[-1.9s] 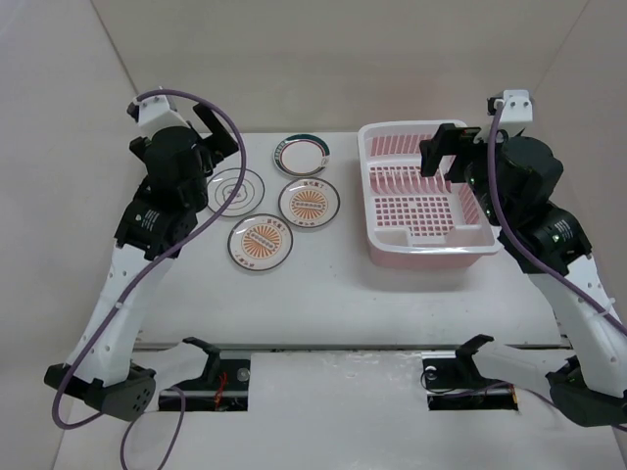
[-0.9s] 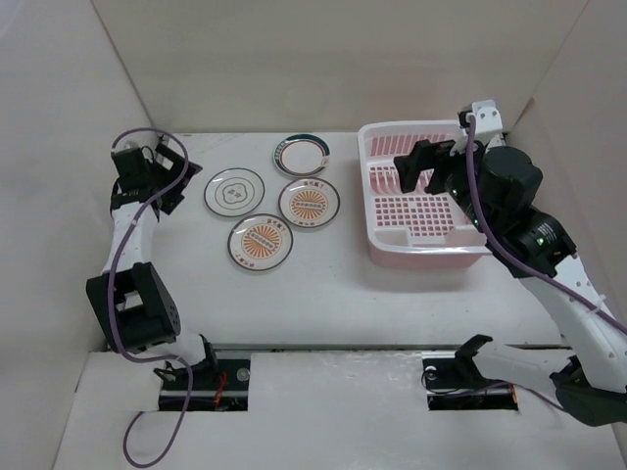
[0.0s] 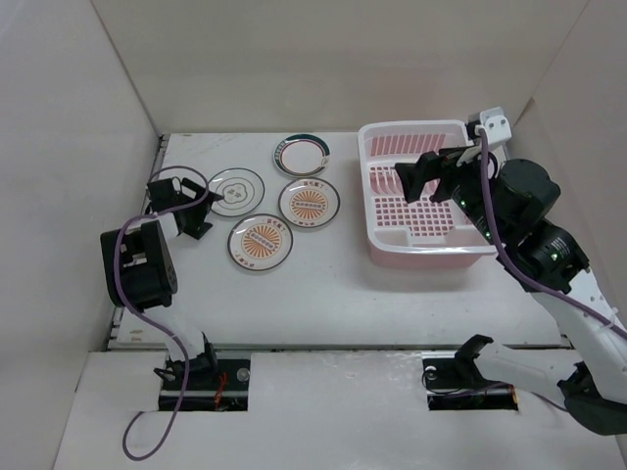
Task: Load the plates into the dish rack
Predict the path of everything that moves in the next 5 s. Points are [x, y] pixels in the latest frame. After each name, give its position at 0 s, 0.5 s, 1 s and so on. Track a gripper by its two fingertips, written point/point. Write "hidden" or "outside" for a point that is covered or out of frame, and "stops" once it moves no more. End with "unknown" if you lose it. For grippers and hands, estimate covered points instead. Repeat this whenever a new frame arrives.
white plate with thin dark rings: [235, 192] [235, 192] [237, 189] [226, 163] [229, 142] [251, 154] [261, 149] [265, 147] [264, 159] [280, 161] [370, 100]
robot's left gripper: [210, 223]/[221, 197] [216, 210]/[220, 198] [219, 206]/[220, 205] [209, 190]/[210, 189] [208, 152]/[209, 151] [227, 163]/[228, 161] [238, 161]/[239, 159] [239, 157]/[240, 156] [239, 158]/[241, 156] [232, 144]/[252, 122] [221, 155]/[243, 133]
robot's right gripper: [396, 162]/[437, 149] [387, 163]/[427, 149] [378, 164]/[417, 150] [367, 167]/[405, 150] [295, 213]/[318, 183] [268, 199]/[286, 168] [255, 196]/[270, 164] [269, 172]/[272, 165] [266, 178]/[267, 176] [280, 180]/[281, 179] [368, 110]/[370, 110]

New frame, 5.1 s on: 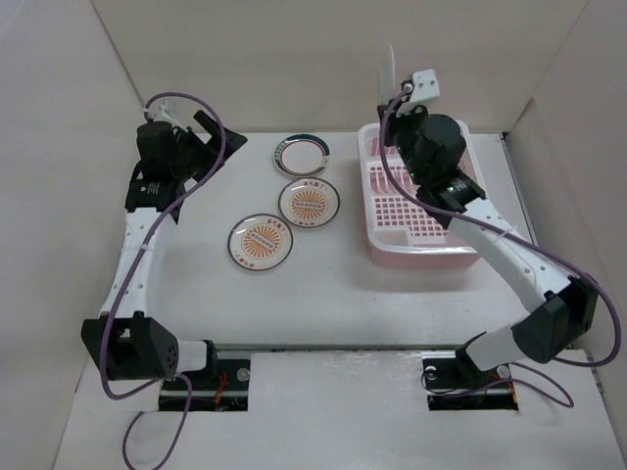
white plate with thin dark rings: [388, 88] [385, 139] [393, 140] [387, 157] [386, 162] stops
robot's left gripper: [222, 160]/[244, 137] [223, 162]/[245, 140] [226, 164]/[248, 143] [225, 165]/[248, 144] [226, 167]/[249, 146] [234, 173]/[257, 153] [238, 173]/[262, 153] stops
robot's right gripper: [379, 106]/[380, 105] [377, 145]/[378, 145] [385, 147]/[387, 147] [381, 163]/[382, 163] [381, 171]/[383, 171] [378, 172]/[380, 172] [380, 171]/[381, 171] stops

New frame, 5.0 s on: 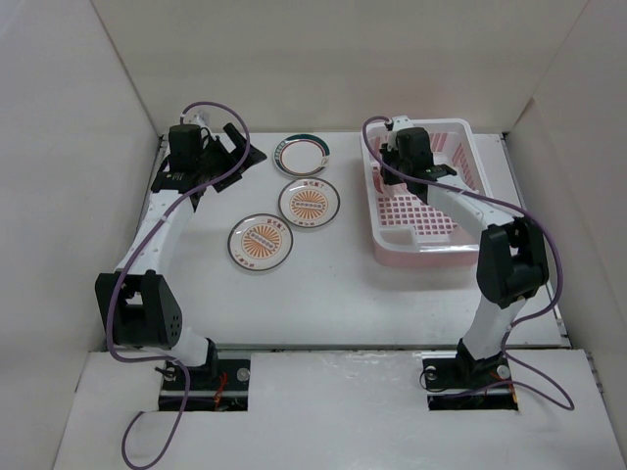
robot's left gripper: [241, 174]/[265, 156] [241, 174]/[265, 155] [241, 173]/[265, 154] [241, 173]/[265, 155] [241, 175]/[265, 156] [252, 179]/[271, 160] [266, 174]/[278, 158] [272, 166]/[280, 155] [277, 162]/[282, 154] [282, 162]/[282, 161] [271, 149]/[271, 147]
robot's right gripper: [383, 172]/[385, 172] [383, 173]/[387, 172] [381, 174]/[391, 173] [382, 173]/[394, 171] [383, 156]/[400, 154] [380, 134]/[416, 124] [369, 148]/[404, 129] [374, 148]/[410, 129] [371, 148]/[407, 129] [369, 148]/[405, 129] [325, 186]/[350, 158]

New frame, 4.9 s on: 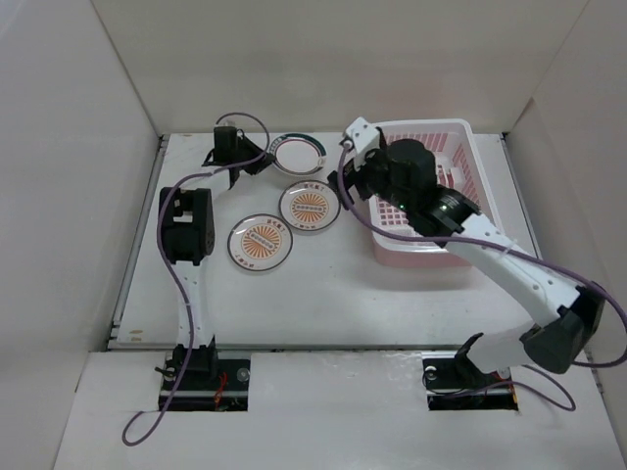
plate with green and red rim: [297, 154] [287, 133] [283, 135] [286, 148] [288, 153] [306, 132] [400, 95] [418, 119] [412, 145] [409, 156] [407, 160]
robot's left gripper: [274, 158]/[274, 157] [260, 133]/[260, 132] [255, 139]/[256, 137] [259, 154]/[260, 152] [261, 151]/[262, 150] [281, 122]/[283, 100] [270, 118]/[275, 107] [294, 146]/[308, 135] [289, 155]/[307, 144] stops
robot's right gripper: [330, 181]/[357, 153] [304, 181]/[321, 149] [293, 177]/[306, 143] [294, 169]/[300, 154] [294, 166]/[296, 161] [306, 150]/[308, 147] [398, 111]/[402, 109] [405, 135]/[408, 134] [402, 155]/[405, 154] [403, 166]/[406, 165] [400, 170]/[403, 169]

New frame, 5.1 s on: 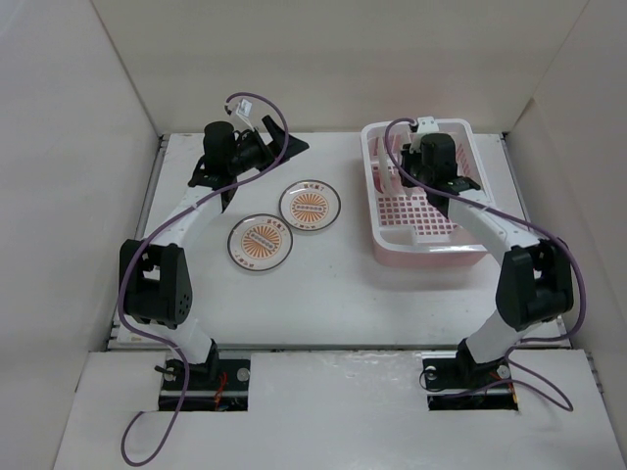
robot's right gripper: [400, 170]/[403, 169] [401, 169]/[404, 168] [399, 167]/[402, 167] [397, 174]/[400, 173] [397, 174]/[400, 173] [398, 173]/[401, 173] [399, 170]/[402, 169] [400, 169]/[403, 169] [400, 169]/[403, 169] [397, 165]/[408, 164] [399, 158]/[414, 156]

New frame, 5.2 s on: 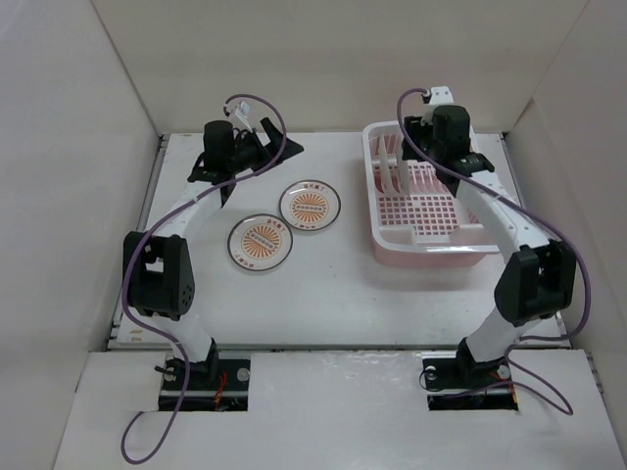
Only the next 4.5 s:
orange sunburst plate: [310, 205] [310, 205] [310, 205] [310, 205] [310, 204] [309, 196] [283, 164] [281, 167] [286, 159] [285, 163]
robot's left gripper: [281, 159]/[301, 147] [260, 176]/[280, 167] [276, 189]/[289, 185] [286, 191]/[300, 189] [288, 194]/[291, 193] [290, 190]/[291, 190] [253, 160]/[254, 159] [253, 168]/[254, 166] [255, 162]/[255, 161] [257, 161]/[258, 159]
robot's right gripper: [404, 144]/[424, 141] [400, 115]/[432, 108] [394, 117]/[426, 107] [394, 117]/[426, 106] [398, 117]/[431, 106] [382, 125]/[418, 109] [321, 178]/[346, 149] [280, 187]/[295, 154] [280, 185]/[294, 154] [285, 175]/[288, 169]

